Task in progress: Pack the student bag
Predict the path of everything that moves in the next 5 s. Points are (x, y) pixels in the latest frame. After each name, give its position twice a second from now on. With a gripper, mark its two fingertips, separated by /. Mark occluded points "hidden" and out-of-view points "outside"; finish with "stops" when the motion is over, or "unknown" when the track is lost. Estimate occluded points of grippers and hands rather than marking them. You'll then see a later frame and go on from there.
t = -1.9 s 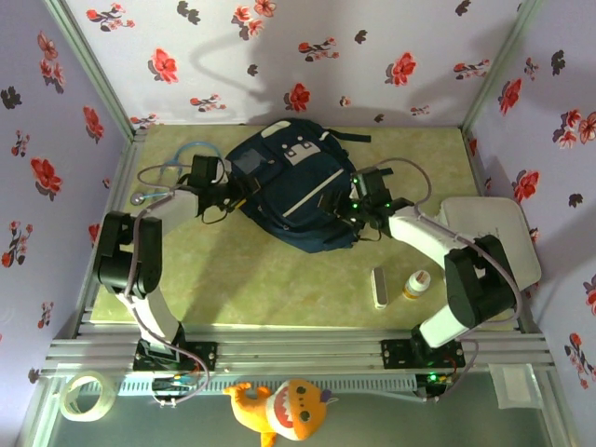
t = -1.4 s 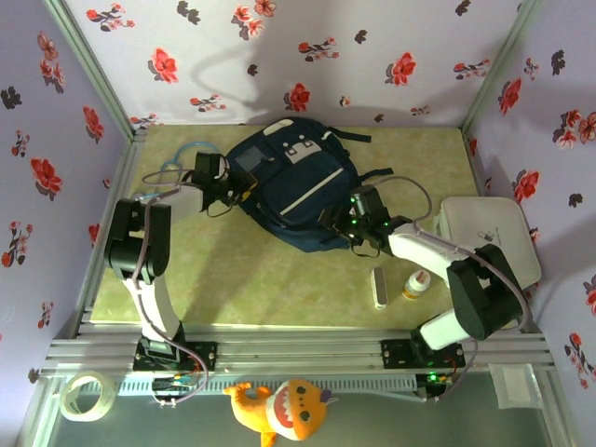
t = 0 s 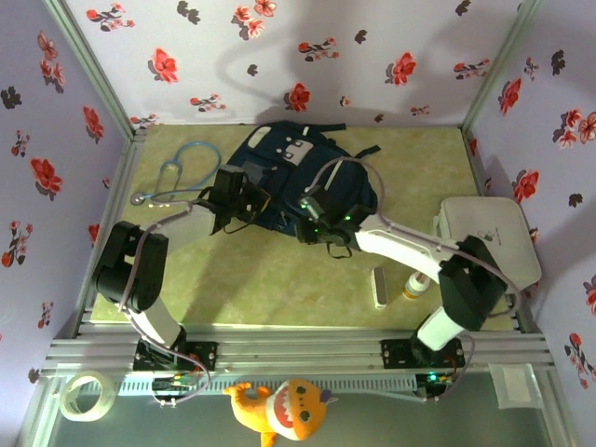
navy blue backpack: (302, 183) (302, 183) (302, 183) (302, 183) (302, 183) (302, 183) (302, 183) (302, 183) (298, 181) (287, 177) (279, 177)
robot's left gripper: (268, 199)/(269, 199) (268, 199)/(269, 199) (268, 199)/(269, 199) (269, 198)/(269, 198) (268, 198)/(268, 198) (266, 198)/(266, 198) (266, 198)/(266, 198) (265, 198)/(265, 198) (263, 201)/(266, 197) (243, 206)/(250, 193) (249, 209)/(253, 196)
robot's right gripper: (304, 230)/(315, 228) (284, 225)/(290, 224) (284, 222)/(291, 221) (285, 220)/(291, 219) (288, 220)/(289, 220) (311, 231)/(311, 231) (306, 230)/(313, 229) (313, 229)/(314, 229) (331, 223)/(331, 223) (289, 215)/(289, 215) (278, 217)/(278, 217)

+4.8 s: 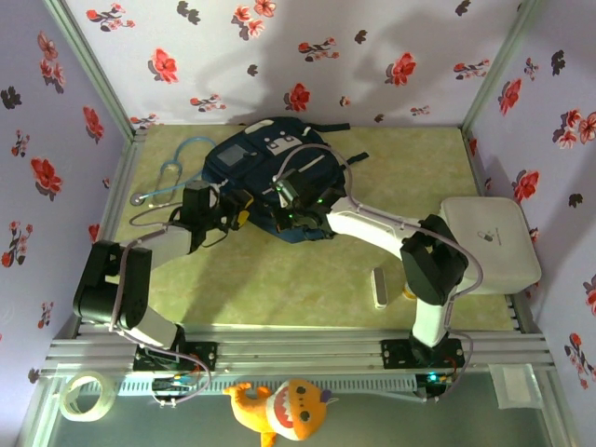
navy blue backpack: (279, 177) (279, 177) (279, 177) (279, 177) (278, 177) (283, 181) (288, 185) (292, 187) (292, 187) (292, 187) (287, 182)
robot's left gripper: (248, 212)/(253, 199) (251, 205)/(254, 196) (248, 207)/(251, 197) (255, 204)/(257, 196) (258, 201)/(258, 200) (258, 197)/(259, 195) (218, 202)/(230, 188) (233, 208)/(239, 194) (244, 205)/(246, 201) (243, 202)/(243, 201) (221, 207)/(229, 195)
robot's right gripper: (279, 217)/(279, 217) (277, 218)/(278, 218) (277, 218)/(278, 218) (277, 218)/(278, 218) (311, 213)/(311, 213) (311, 225)/(311, 225) (265, 222)/(266, 222) (255, 218)/(255, 218) (256, 218)/(256, 218) (301, 225)/(301, 225) (290, 221)/(290, 221)

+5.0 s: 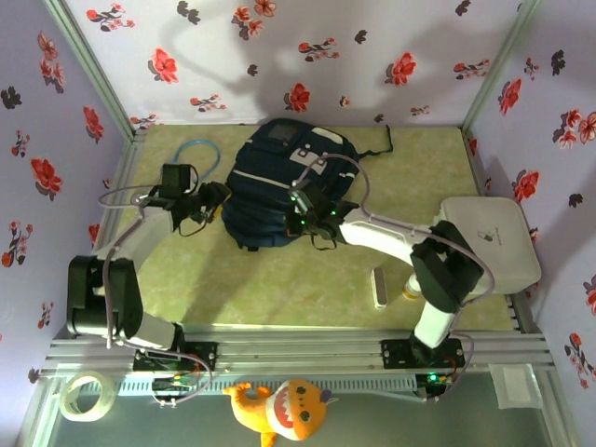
robot's left gripper: (222, 207)/(229, 195) (234, 211)/(240, 196) (249, 202)/(250, 198) (250, 201)/(250, 200) (240, 212)/(240, 211) (241, 212)/(241, 211) (246, 215)/(247, 215) (247, 215)/(247, 215) (247, 216)/(248, 214) (247, 216)/(248, 214) (243, 221)/(248, 214)
robot's right gripper: (291, 221)/(291, 221) (267, 216)/(267, 216) (267, 217)/(268, 217) (298, 213)/(298, 213) (338, 191)/(338, 191) (323, 198)/(336, 198) (286, 212)/(302, 212) (285, 208)/(296, 208) (280, 211)/(295, 211) (296, 194)/(307, 200) (296, 193)/(300, 197)

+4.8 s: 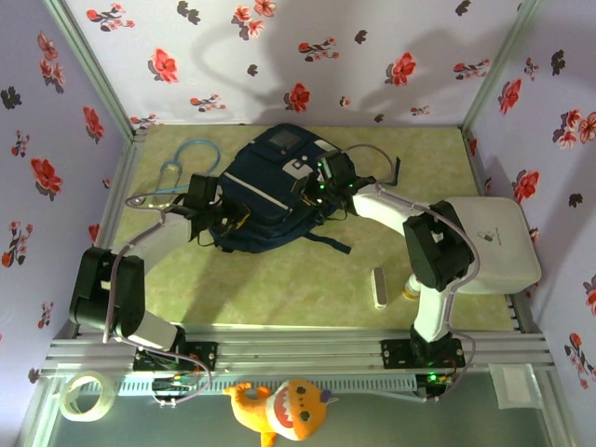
robot's left gripper: (246, 217)/(248, 214) (230, 219)/(241, 210) (260, 217)/(269, 216) (264, 212)/(272, 212) (258, 207)/(267, 208) (257, 203)/(269, 202) (242, 187)/(270, 197) (269, 191)/(284, 211) (282, 198)/(289, 215) (291, 203)/(292, 204) (296, 198)/(297, 199)
robot's right gripper: (296, 191)/(303, 197) (295, 193)/(295, 194) (287, 188)/(287, 188) (285, 188)/(286, 188) (282, 186)/(283, 187) (282, 187)/(282, 188) (298, 192)/(298, 192) (313, 185)/(313, 185) (312, 184)/(313, 184) (317, 180)/(324, 184) (306, 191)/(312, 194)

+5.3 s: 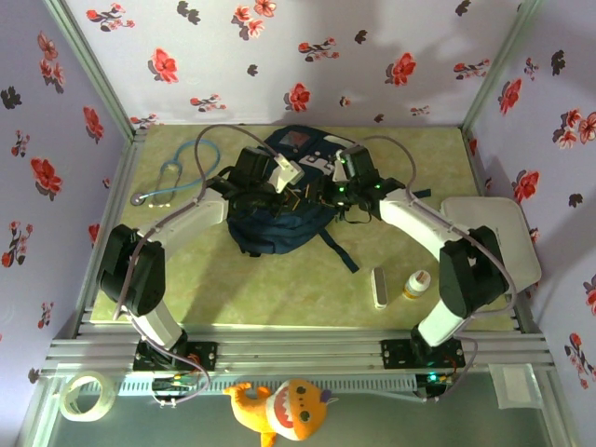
robot's left gripper: (297, 199)/(297, 199) (297, 199)/(297, 199) (298, 198)/(301, 201) (245, 174)/(263, 176) (253, 175)/(263, 174) (254, 178)/(254, 178) (242, 181)/(242, 181) (243, 180)/(243, 180) (245, 181)/(245, 181) (246, 180)/(246, 180) (235, 185)/(249, 174)
robot's right gripper: (308, 194)/(313, 197) (312, 196)/(312, 196) (309, 205)/(309, 205) (328, 207)/(328, 207) (334, 203)/(334, 203) (335, 200)/(335, 200) (333, 203)/(333, 203) (311, 217)/(312, 217) (276, 222)/(276, 222) (256, 221)/(257, 221) (284, 204)/(305, 206)

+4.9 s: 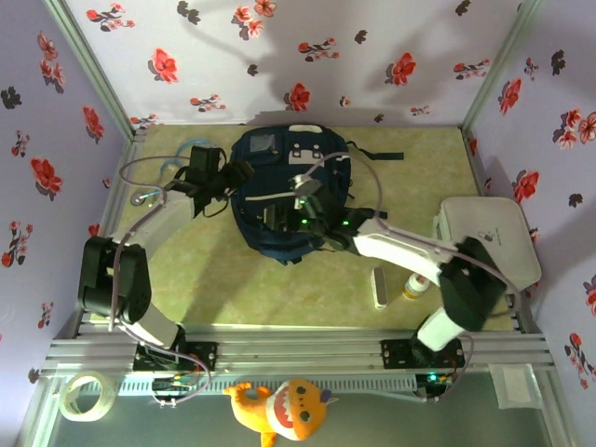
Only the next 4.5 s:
white stapler: (379, 288) (379, 288) (379, 288) (379, 288) (379, 288) (379, 288) (379, 288) (379, 288) (376, 281) (368, 257)
robot's left gripper: (237, 183)/(249, 172) (247, 199)/(268, 196) (254, 217)/(267, 216) (257, 225)/(263, 224) (254, 221)/(254, 221) (232, 210)/(241, 210) (206, 189)/(239, 190) (211, 184)/(245, 185) (245, 183)/(275, 195) (287, 200)/(297, 218)
robot's right gripper: (270, 213)/(291, 213) (325, 193)/(345, 203) (316, 194)/(330, 202) (316, 195)/(326, 200) (324, 197)/(326, 199) (324, 193)/(336, 200) (367, 245)/(391, 252) (370, 273)/(390, 277) (372, 270)/(381, 272) (366, 245)/(374, 248)

